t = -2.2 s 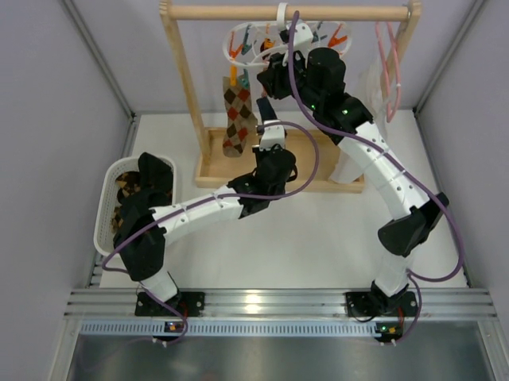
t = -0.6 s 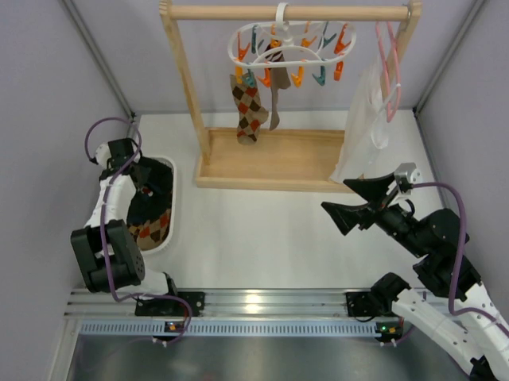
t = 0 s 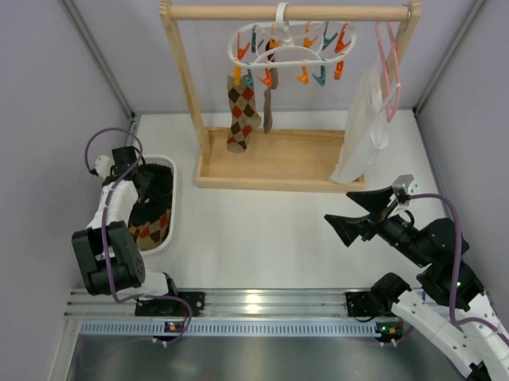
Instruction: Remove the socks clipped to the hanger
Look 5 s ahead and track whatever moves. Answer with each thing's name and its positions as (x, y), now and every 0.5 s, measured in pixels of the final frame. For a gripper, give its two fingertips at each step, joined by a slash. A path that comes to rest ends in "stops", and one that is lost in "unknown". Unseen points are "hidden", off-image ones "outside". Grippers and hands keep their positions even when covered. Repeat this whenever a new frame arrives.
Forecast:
dark navy sock: (150, 194) (142, 187) stops
argyle sock: (242, 113) (246, 113) (246, 110) (246, 111) (246, 113) (257, 123) (284, 135) (307, 142) (316, 152) (317, 155) (318, 157)
brown sock with striped cuff: (270, 86) (277, 84) (273, 83) (275, 84) (273, 84) (273, 89) (254, 107) (263, 116) (259, 119) (268, 122) (262, 121)
white clip hanger: (291, 48) (291, 48) (291, 48) (291, 48) (291, 48) (291, 49) (284, 56) (285, 55) (281, 52) stops
robot's left gripper: (134, 200)/(145, 182) (158, 172)/(180, 154) (227, 155)/(252, 157) (230, 126)/(251, 134) (246, 122)/(246, 122) (264, 141)/(264, 141) (293, 154)/(293, 154) (313, 148)/(313, 148) (322, 151)/(322, 151) stops
robot's right gripper: (326, 214)/(347, 193) (332, 219)/(353, 198) (336, 222)/(356, 200) (327, 225)/(346, 203) (321, 223)/(340, 201) (324, 219)/(342, 198) (346, 180)/(370, 164) (311, 104)/(342, 93) (275, 112)/(304, 97) (288, 108)/(316, 95) (291, 109)/(318, 96)

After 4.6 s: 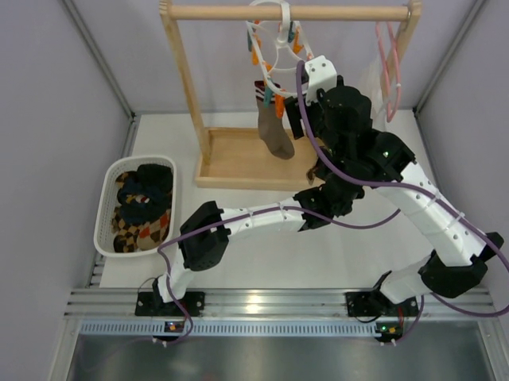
argyle sock: (317, 155) (319, 157) (319, 157) (314, 166) (275, 174) (189, 193) (154, 207) (149, 211) (143, 209) (138, 206) (138, 206)
brown sock with striped cuff: (273, 122) (258, 121) (270, 121) (260, 118) (266, 121) stops
robot's left gripper: (322, 150)/(322, 150) (325, 153)/(325, 153) (326, 153)/(326, 153) (320, 163)/(320, 163) (277, 177)/(277, 177) (190, 173)/(190, 173) (131, 184)/(132, 184) (132, 192)/(150, 170) (223, 173)/(246, 174) (253, 162)/(278, 167) (255, 135)/(280, 145)
robot's right gripper: (292, 113)/(320, 100) (288, 107)/(315, 95) (295, 101)/(314, 92) (301, 98)/(308, 95) (294, 125)/(329, 110) (332, 177)/(365, 165) (326, 193)/(355, 180) (334, 200)/(361, 185) (338, 206)/(363, 191) (335, 208)/(360, 194) (333, 209)/(358, 194)

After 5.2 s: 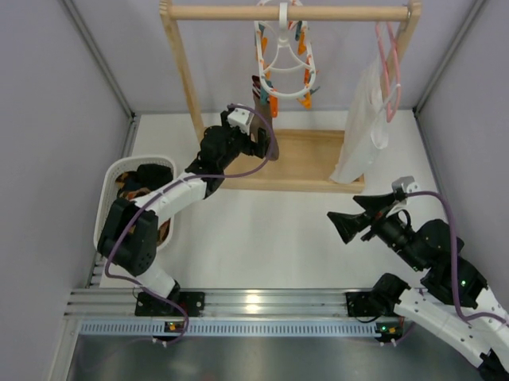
brown sock with striped cuff: (265, 121) (270, 120) (259, 117) (274, 130) (307, 128) (328, 126) (327, 129) (331, 125) (332, 124) (327, 124) hidden
white clip hanger: (285, 52) (285, 52) (285, 52) (285, 55) (285, 55) (286, 53) (286, 52) (287, 51) (287, 51) (282, 50) (275, 49)
robot's left gripper: (249, 126)/(272, 137) (261, 114)/(282, 128) (265, 116)/(266, 116) (275, 132)/(275, 132) (324, 138)/(324, 138) (333, 127)/(333, 127) (333, 126)/(333, 126) (332, 128)/(333, 128) (332, 127)/(332, 127) (325, 130)/(325, 130) (325, 126)/(325, 126)
robot's right gripper: (329, 211)/(354, 196) (321, 214)/(345, 198) (315, 214)/(339, 197) (322, 213)/(345, 196) (370, 182)/(397, 169) (327, 116)/(365, 107) (298, 97)/(328, 85) (301, 80)/(325, 70) (309, 72)/(316, 69) (305, 72)/(309, 71) (295, 78)/(313, 72)

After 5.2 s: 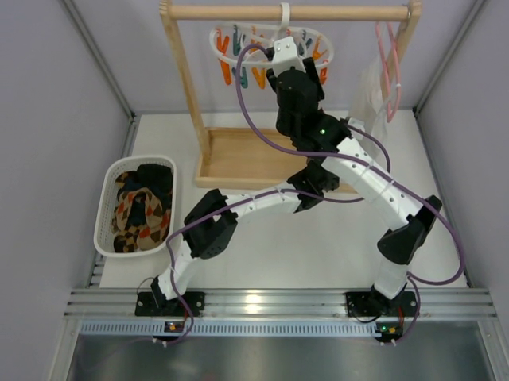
brown sock with striped cuff: hidden hidden (327, 124) (326, 123) hidden (268, 164) (212, 185) (164, 191) (138, 195) (141, 200) (142, 200)
white clip hanger: (272, 49) (284, 50) stops
robot's left gripper: (324, 125)/(324, 126) (326, 125)/(326, 125) (326, 125)/(327, 125) (327, 127)/(327, 127) (317, 134)/(317, 134) (277, 158)/(277, 158) (222, 176)/(222, 176) (137, 164)/(137, 164) (138, 180)/(138, 180) (148, 202)/(150, 201) (126, 188)/(147, 168)
robot's right gripper: (293, 81)/(313, 75) (288, 86)/(311, 79) (295, 83)/(317, 76) (304, 73)/(315, 70) (297, 75)/(312, 71) (288, 93)/(323, 81) (309, 142)/(345, 127) (318, 181)/(350, 168) (321, 189)/(351, 177) (324, 193)/(353, 181) (322, 192)/(352, 181)

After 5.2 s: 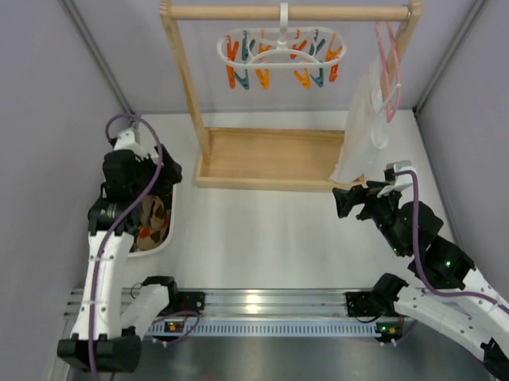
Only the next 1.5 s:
robot's left gripper: (150, 178)/(178, 168) (139, 199)/(171, 197) (140, 207)/(172, 207) (139, 207)/(171, 207)
robot's right gripper: (335, 187)/(367, 181) (381, 190)/(419, 189) (391, 202)/(430, 200) (392, 203)/(432, 201)

